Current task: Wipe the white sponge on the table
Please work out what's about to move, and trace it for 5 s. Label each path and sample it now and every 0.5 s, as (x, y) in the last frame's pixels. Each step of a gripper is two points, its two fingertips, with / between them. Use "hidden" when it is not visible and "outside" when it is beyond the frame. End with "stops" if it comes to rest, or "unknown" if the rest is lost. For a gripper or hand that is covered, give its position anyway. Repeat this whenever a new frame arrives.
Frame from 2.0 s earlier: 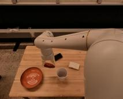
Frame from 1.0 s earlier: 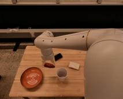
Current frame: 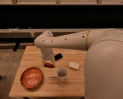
white sponge: (74, 66) (74, 66) (74, 66) (74, 66) (74, 66) (74, 66) (74, 66) (74, 66) (75, 64) (76, 63) (76, 61)
robot's right gripper: (43, 65)/(55, 64) (47, 65)/(59, 64) (60, 63)/(70, 62) (67, 65)/(77, 64) (70, 67)/(79, 65) (71, 67)/(80, 64) (71, 68)/(79, 64) (73, 67)/(78, 65) (78, 65)/(78, 65) (80, 64)/(81, 64) (78, 62)/(79, 62)

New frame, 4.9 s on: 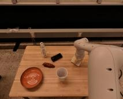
white sponge: (76, 61) (76, 61) (67, 58) (62, 61) (68, 65) (74, 67) (78, 67) (79, 65) hidden hidden (66, 60)
robot's right gripper: (78, 62)/(79, 62) (77, 62)/(78, 62) (69, 59)/(69, 59) (64, 62)/(65, 62) (67, 66)/(68, 66) (76, 68)/(77, 68) (81, 67)/(82, 67) (81, 64)/(81, 64) (76, 59)/(77, 59) (74, 59)/(74, 59) (66, 60)/(66, 60)

